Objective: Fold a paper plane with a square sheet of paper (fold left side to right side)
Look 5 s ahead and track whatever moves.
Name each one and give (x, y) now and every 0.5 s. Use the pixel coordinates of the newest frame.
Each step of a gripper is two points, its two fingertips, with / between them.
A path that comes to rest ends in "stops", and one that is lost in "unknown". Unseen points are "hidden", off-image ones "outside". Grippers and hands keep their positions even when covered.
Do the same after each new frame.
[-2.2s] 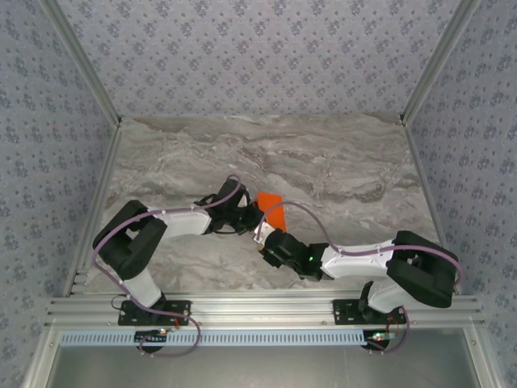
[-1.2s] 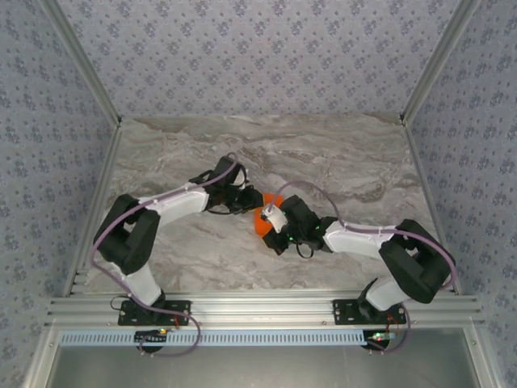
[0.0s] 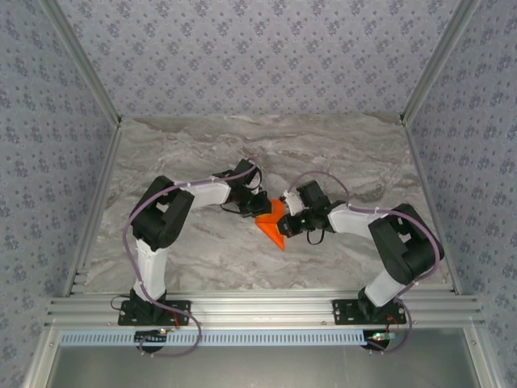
robot's left gripper: (269, 214)/(270, 214) (270, 215)/(271, 214) (270, 215)/(271, 214) (270, 215)/(271, 214) (270, 215)/(271, 214) (270, 215)/(271, 214) (270, 215)/(271, 214) (267, 215)/(270, 214) (262, 209)/(264, 209) (270, 224)/(272, 224) (267, 229)/(268, 229)

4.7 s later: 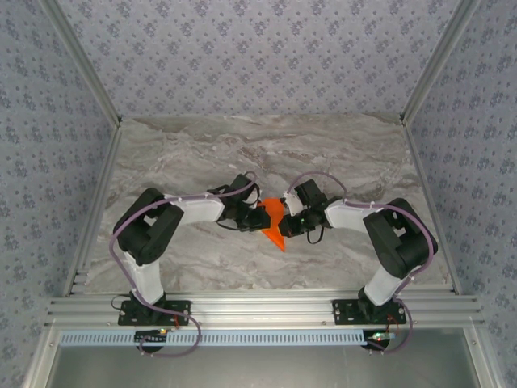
robot's left gripper: (268, 228)/(269, 227) (267, 229)/(268, 229) (267, 229)/(268, 229) (267, 229)/(268, 229) (267, 229)/(268, 229) (267, 229)/(268, 229) (267, 229)/(268, 229) (267, 229)/(269, 228) (270, 233)/(271, 233) (274, 238)/(274, 238) (270, 236)/(270, 236)
robot's right gripper: (280, 232)/(280, 232) (279, 229)/(284, 228) (276, 234)/(280, 233) (273, 248)/(277, 247) (275, 248)/(279, 248) (278, 251)/(281, 251) stops

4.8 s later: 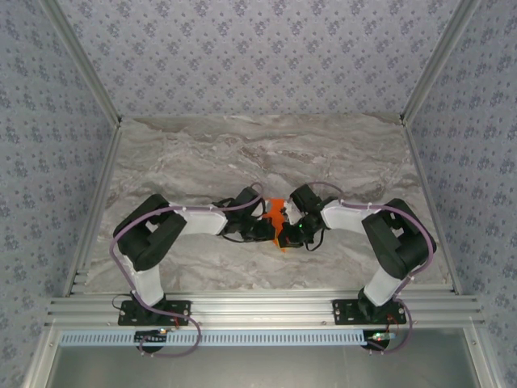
robot's left gripper: (273, 237)/(273, 237) (258, 226)/(258, 226) (251, 219)/(252, 219) (266, 229)/(267, 229) (267, 229)/(267, 229) (263, 225)/(267, 225) (240, 222)/(252, 218) (249, 224)/(260, 218) (261, 218)/(268, 215) (264, 214)/(270, 209) (264, 212)/(271, 207)
robot's right gripper: (281, 247)/(281, 247) (280, 247)/(281, 247) (280, 246)/(281, 246) (280, 246)/(280, 246) (285, 249)/(286, 249) (295, 249)/(296, 249) (275, 226)/(285, 225) (279, 224)/(283, 223) (283, 222)/(292, 219) (272, 237)/(284, 229) (269, 240)/(281, 232)

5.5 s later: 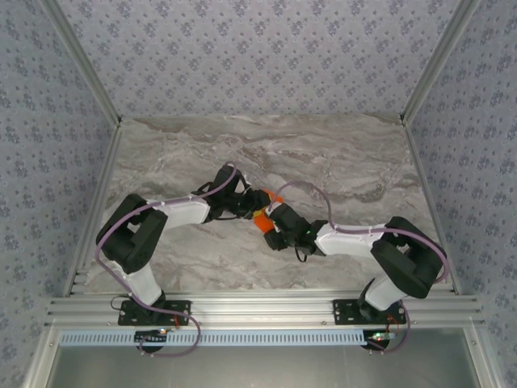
robot's left gripper: (265, 210)/(272, 204) (264, 210)/(271, 204) (255, 203)/(264, 196) (249, 217)/(257, 211) (262, 222)/(268, 217) (265, 221)/(272, 216) (257, 220)/(263, 216) (263, 223)/(269, 219) stops
robot's right gripper: (269, 236)/(280, 230) (272, 235)/(277, 231) (272, 237)/(275, 236) (274, 238)/(276, 238) (274, 239)/(277, 238) (275, 239)/(277, 238) (275, 238)/(277, 238) (275, 238)/(278, 238) (273, 238)/(278, 237) (278, 220)/(285, 221) (274, 217)/(280, 219)

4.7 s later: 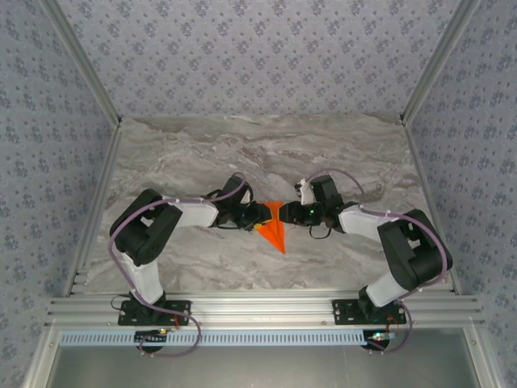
robot's left gripper: (264, 223)/(271, 219) (264, 223)/(271, 219) (264, 223)/(271, 219) (264, 223)/(271, 219) (264, 223)/(271, 219) (265, 221)/(272, 216) (275, 212)/(280, 209) (273, 216)/(277, 213) stops
robot's right gripper: (277, 216)/(284, 217) (274, 217)/(278, 219) (276, 220)/(277, 220) (280, 220)/(281, 220) (282, 221)/(282, 221) (281, 221)/(282, 221) (281, 221)/(282, 221) (281, 221)/(282, 221) (281, 221)/(282, 221) (278, 213)/(283, 213) (271, 236)/(275, 236)

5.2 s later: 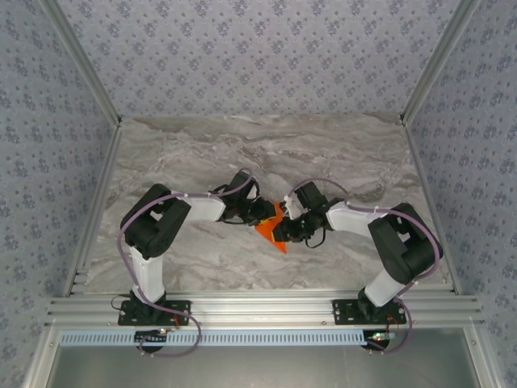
robot's right gripper: (272, 240)/(277, 240) (275, 243)/(279, 243) (276, 245)/(280, 245) (277, 247)/(280, 247) (278, 250)/(280, 250) (279, 253)/(281, 253) (280, 255)/(282, 255) (286, 266)/(288, 266) (278, 244)/(279, 244) stops

